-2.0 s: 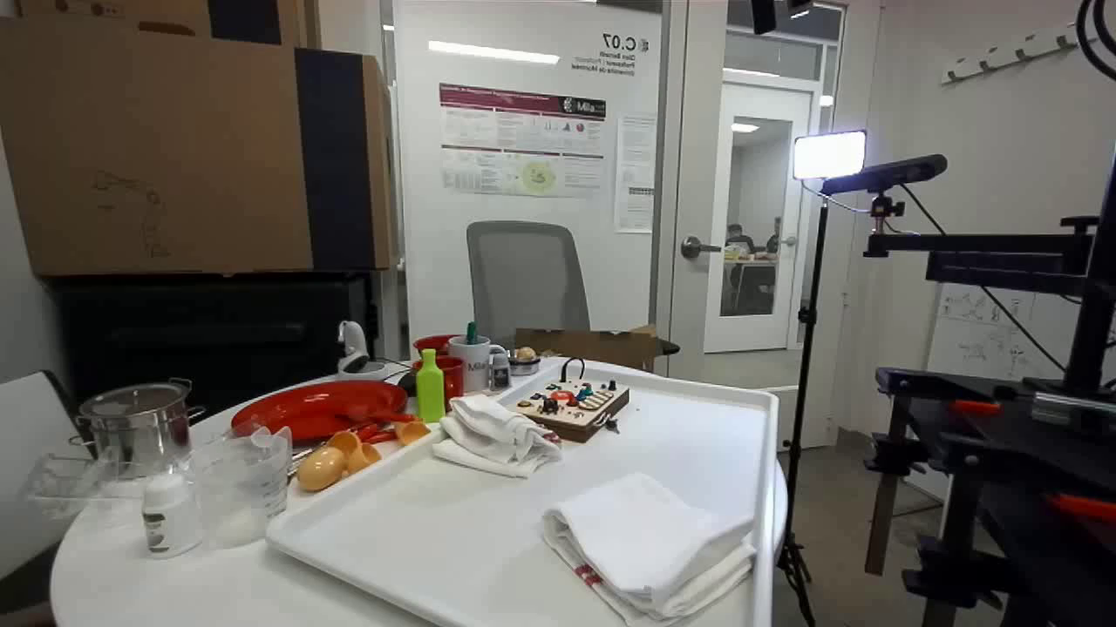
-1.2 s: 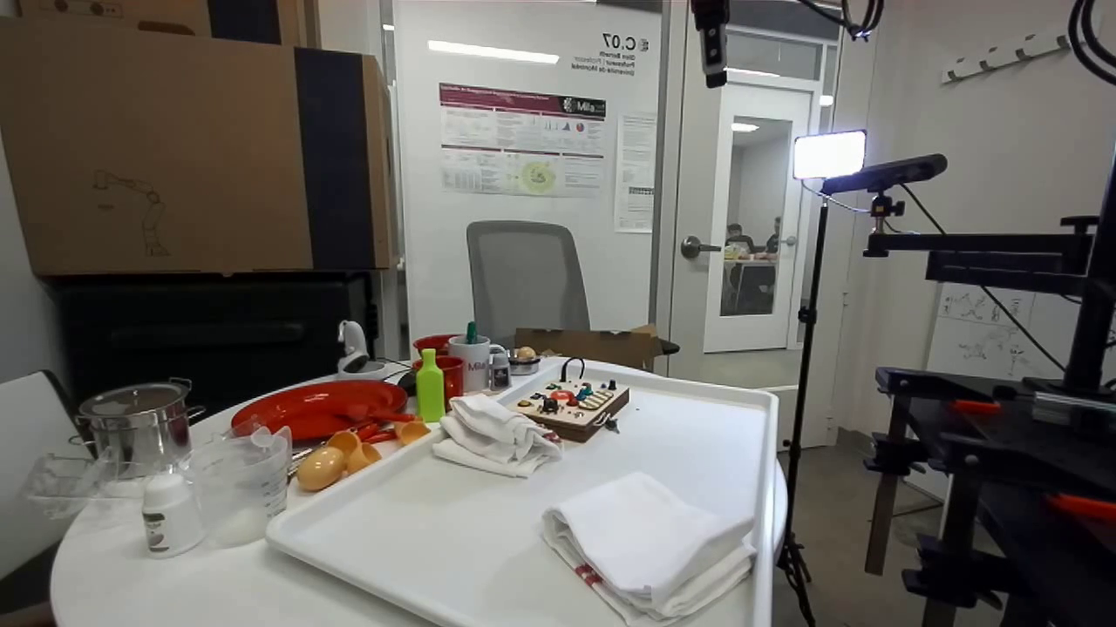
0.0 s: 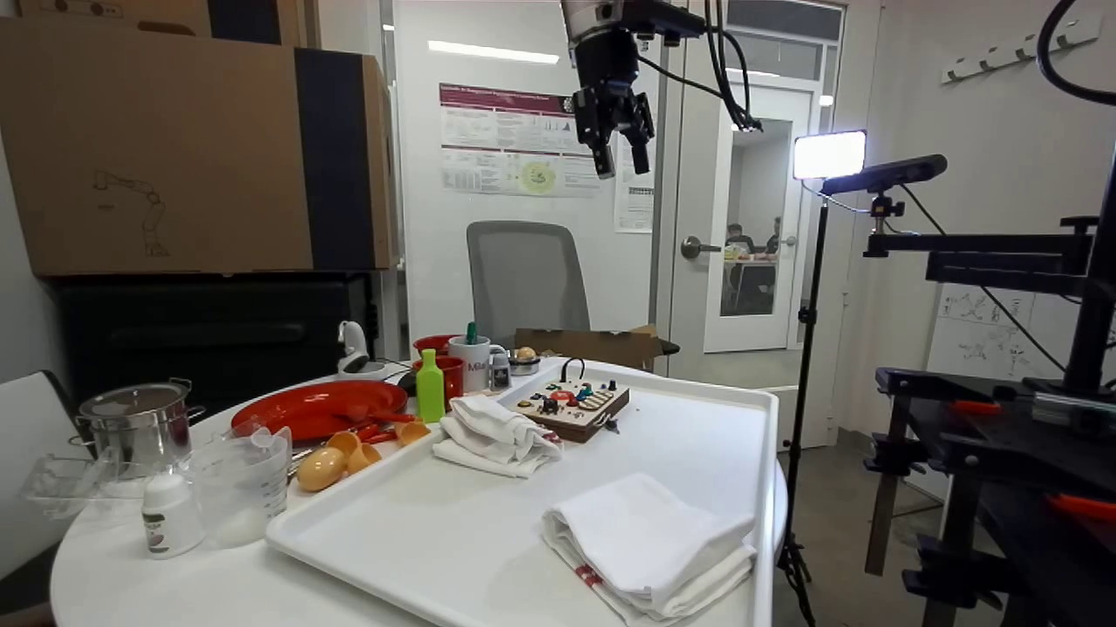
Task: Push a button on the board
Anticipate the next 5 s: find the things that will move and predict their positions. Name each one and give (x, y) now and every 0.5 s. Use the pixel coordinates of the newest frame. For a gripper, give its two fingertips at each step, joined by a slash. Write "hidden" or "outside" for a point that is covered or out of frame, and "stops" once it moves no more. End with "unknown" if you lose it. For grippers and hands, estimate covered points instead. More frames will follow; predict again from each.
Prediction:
gripper: (641, 174)/(608, 180) (626, 181)/(592, 187) (599, 229)/(562, 238) (595, 264)/(557, 277) (572, 287)/(534, 301) (573, 290)/(534, 305) (550, 301)/(517, 311) (553, 327)/(527, 339) (534, 342)/(520, 349) (526, 352)/(525, 352) (522, 361)/(522, 361)

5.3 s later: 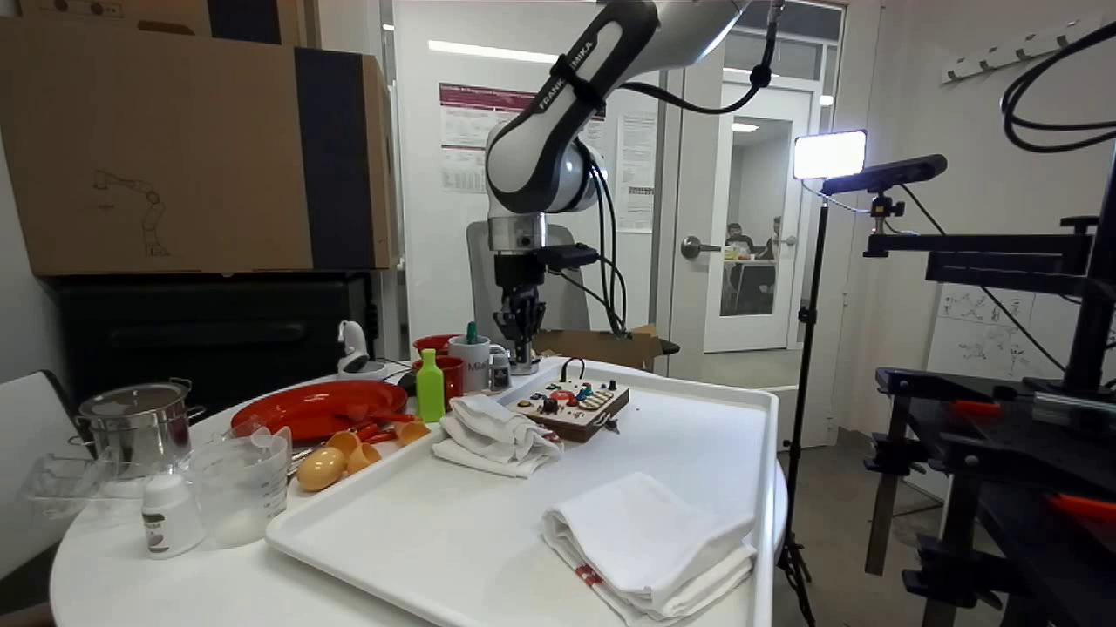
gripper: (525, 366)/(524, 366) (528, 380)/(528, 380) (530, 392)/(530, 392) (522, 388)/(522, 388) (522, 396)/(522, 396) (523, 400)/(523, 400) (524, 400)/(524, 400) (518, 394)/(517, 394) stops

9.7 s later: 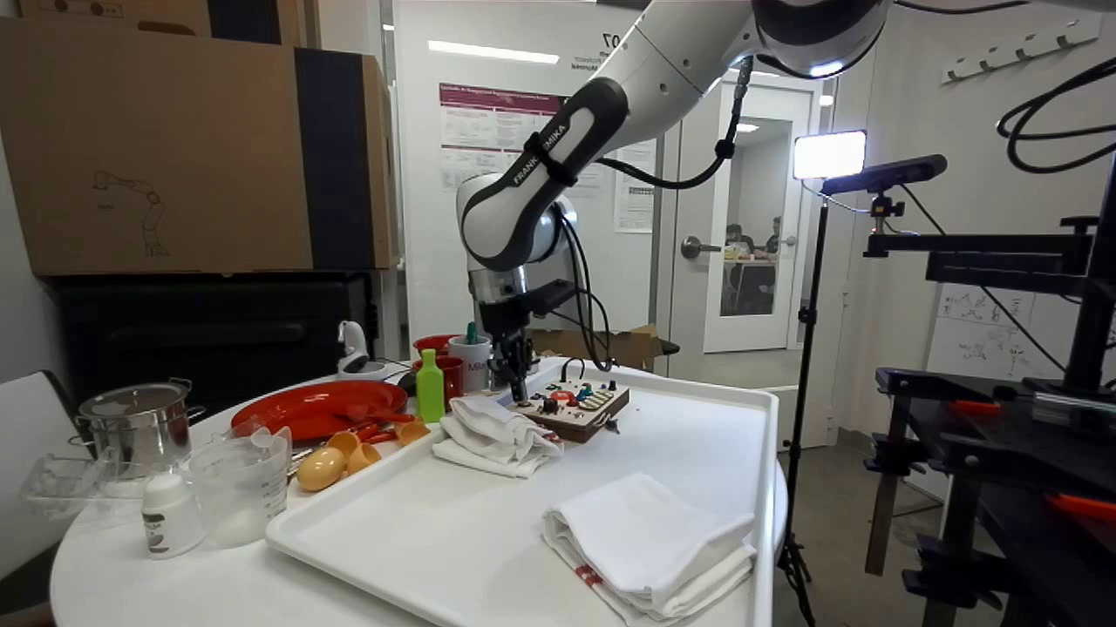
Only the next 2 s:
gripper: (523, 402)/(522, 403) (522, 403)/(522, 404) (522, 403)/(522, 403) (512, 373)/(512, 373) (495, 333)/(495, 333)

